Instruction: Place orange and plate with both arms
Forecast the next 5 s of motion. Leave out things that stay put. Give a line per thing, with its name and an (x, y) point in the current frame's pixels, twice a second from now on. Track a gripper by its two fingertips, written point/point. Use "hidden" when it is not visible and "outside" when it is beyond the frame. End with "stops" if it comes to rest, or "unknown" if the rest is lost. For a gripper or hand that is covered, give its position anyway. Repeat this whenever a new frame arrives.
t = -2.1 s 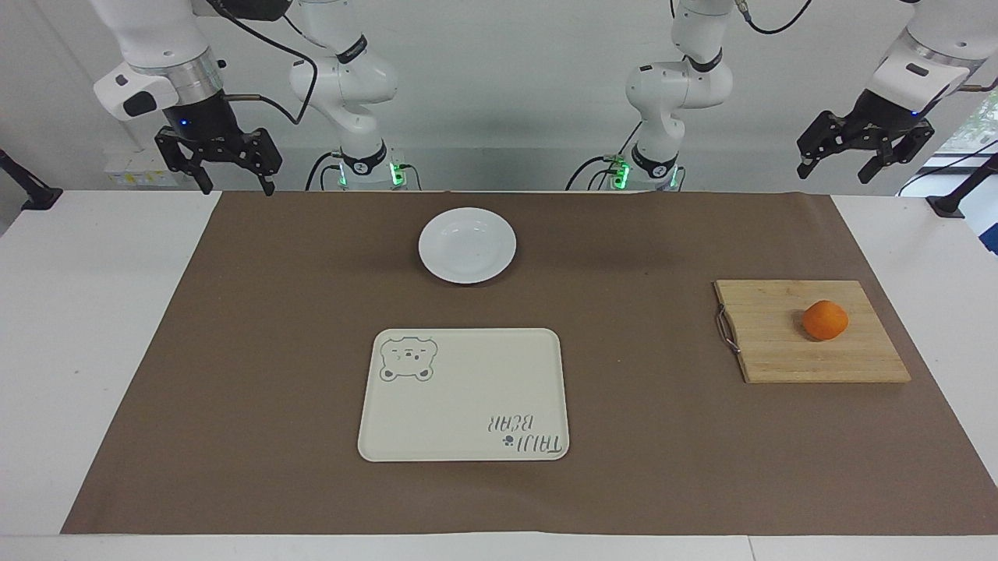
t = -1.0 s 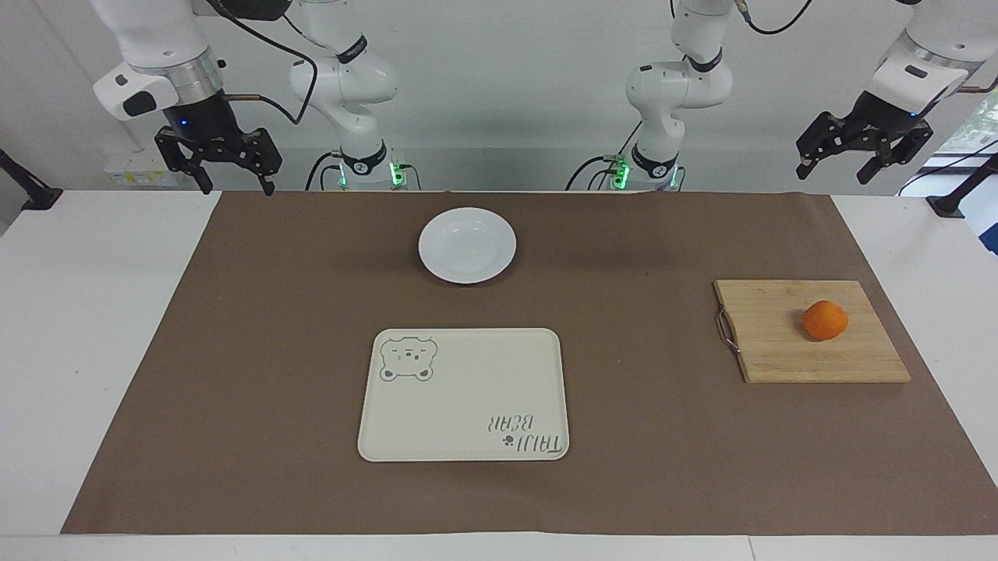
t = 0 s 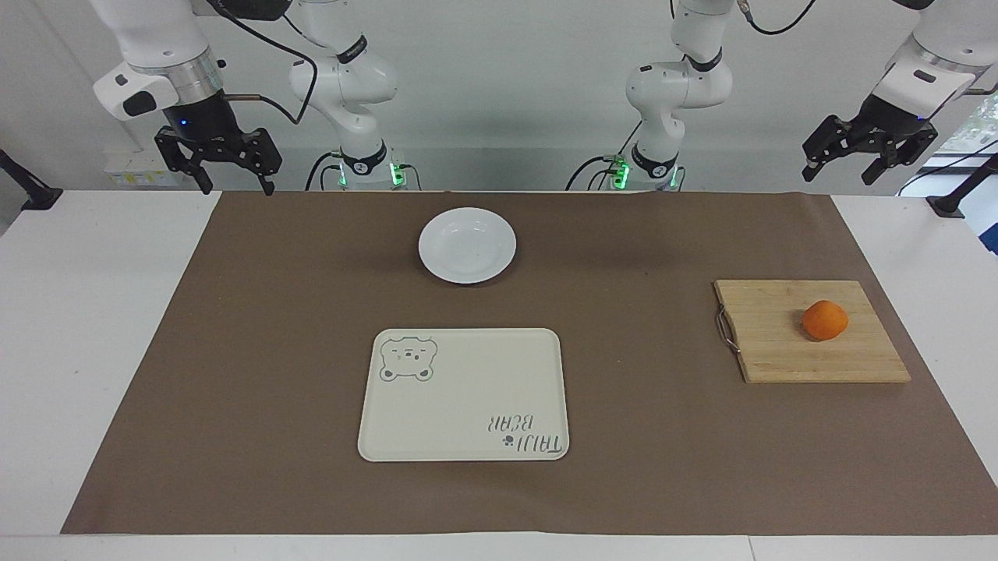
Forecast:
orange: (825, 319) (825, 319) (825, 319) (825, 319) (825, 319) (825, 319) (825, 319) (825, 319) (825, 319) (786, 321) (679, 317)
robot's left gripper: (811, 177)/(866, 179) (812, 182)/(868, 185) (810, 188)/(865, 190) (813, 213)/(865, 213) (823, 251)/(871, 251) (832, 286)/(878, 285) (830, 300)/(874, 298) (818, 317)/(860, 315) (811, 328)/(848, 326) (790, 324)/(824, 325) (656, 323)/(692, 329)

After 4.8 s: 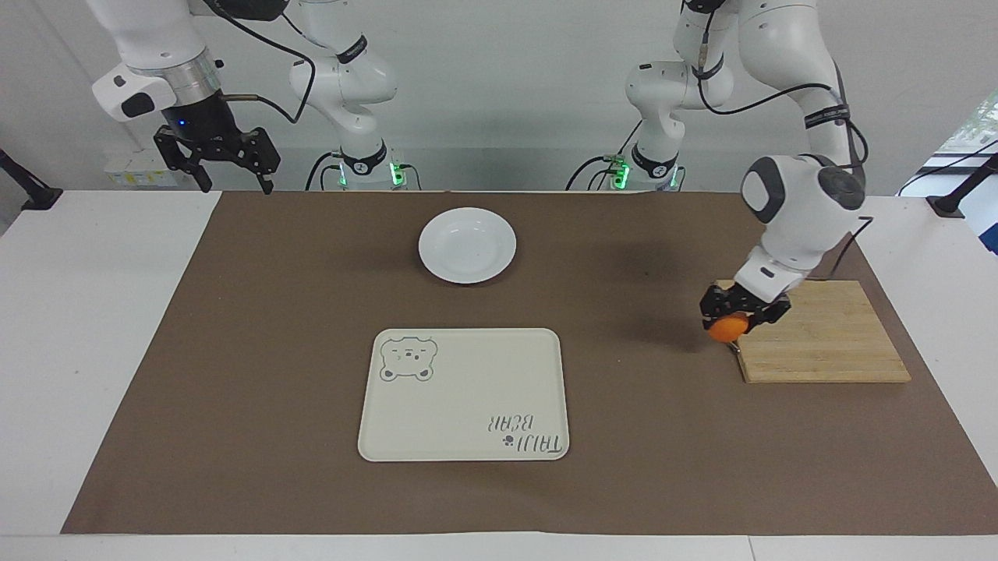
orange: (727, 324) (601, 301) (499, 250) (476, 236) (470, 249) stops
robot's left gripper: (712, 328)/(747, 331) (575, 304)/(610, 310) (476, 253)/(509, 259) (455, 235)/(486, 242) (454, 242)/(493, 250) (495, 257)/(538, 262) (643, 263)/(693, 268) (741, 270)/(793, 273) (752, 271)/(803, 273) (753, 271)/(805, 273) (767, 244)/(821, 248)
robot's right gripper: (209, 188)/(266, 190) (226, 199)/(280, 199) (252, 221)/(302, 217) (266, 232)/(312, 222) (274, 247)/(314, 232) (281, 249)/(320, 233) (319, 257)/(353, 241) (360, 256)/(388, 242) (386, 255)/(412, 244) (404, 249)/(429, 240) (416, 243)/(439, 234)

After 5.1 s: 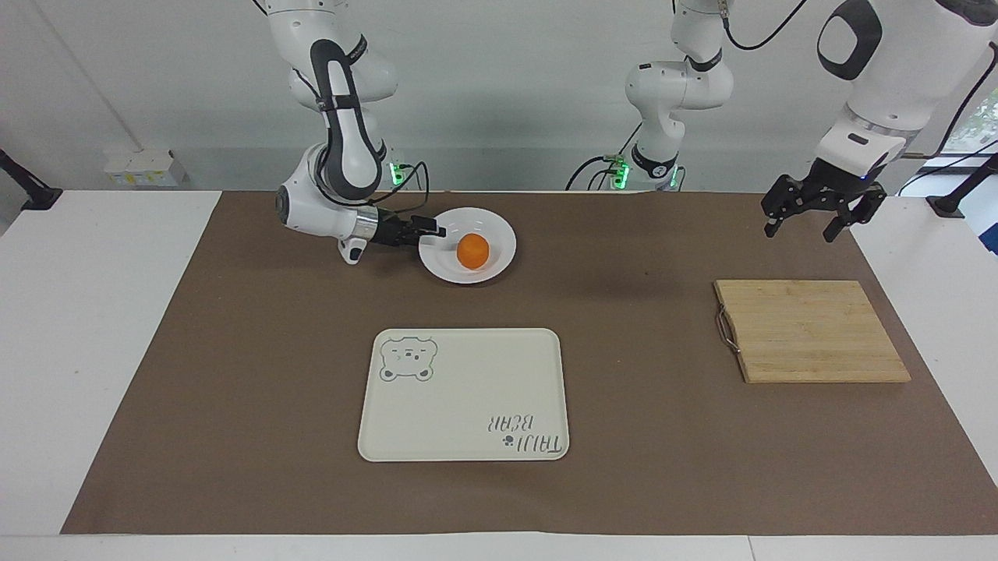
orange: (472, 251) (478, 252) (487, 257) (492, 276) (498, 312) (499, 360) (492, 388) (494, 379) stops
white plate: (468, 245) (473, 245) (474, 249) (474, 262) (478, 300) (480, 346) (477, 371) stops
robot's left gripper: (774, 231)/(829, 235) (785, 184)/(843, 187) stops
robot's right gripper: (421, 242)/(444, 234) (434, 241)/(443, 238) (439, 241)/(440, 240) (433, 256)/(434, 256) (437, 289)/(438, 288) (439, 349)/(439, 349) (428, 359)/(429, 358) (426, 360)/(429, 359) (404, 360)/(428, 356) (341, 330)/(383, 326) (283, 268)/(330, 269)

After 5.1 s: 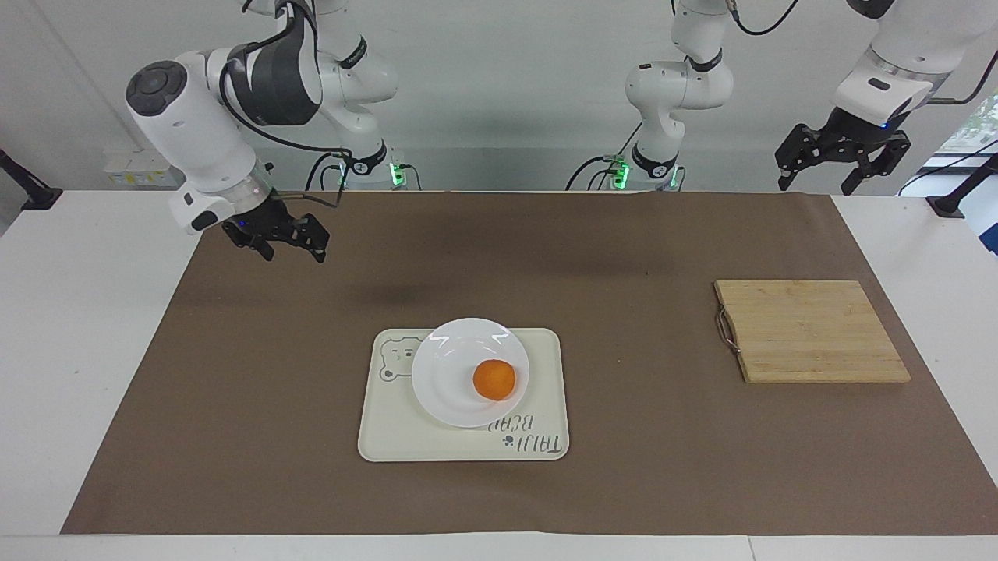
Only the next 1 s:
robot's right gripper: (272, 256)/(320, 259) (238, 216)/(290, 219) (228, 186)/(282, 189)

